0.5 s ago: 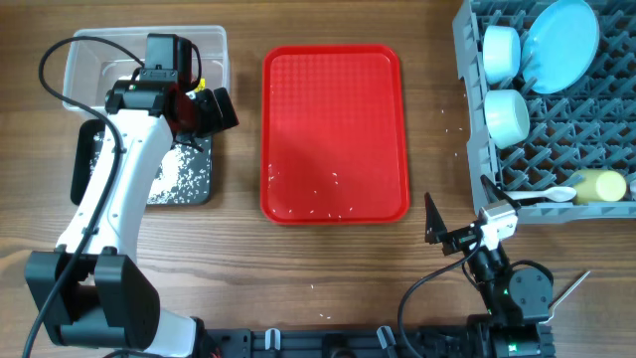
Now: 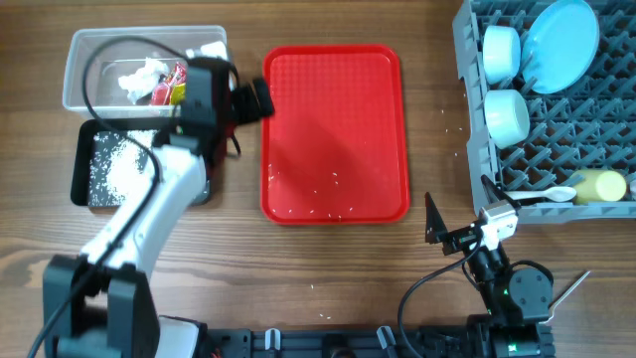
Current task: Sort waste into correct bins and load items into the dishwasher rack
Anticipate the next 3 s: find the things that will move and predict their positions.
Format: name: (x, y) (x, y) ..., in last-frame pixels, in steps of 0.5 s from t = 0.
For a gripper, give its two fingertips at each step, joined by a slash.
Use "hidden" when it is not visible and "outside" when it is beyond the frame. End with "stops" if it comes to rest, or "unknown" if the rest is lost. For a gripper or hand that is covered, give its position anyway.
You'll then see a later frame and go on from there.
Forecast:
robot's left gripper: (220, 98)/(266, 89) (165, 176)/(209, 164) (168, 191)/(215, 186) (169, 189)/(216, 187) (164, 191)/(212, 187) stops

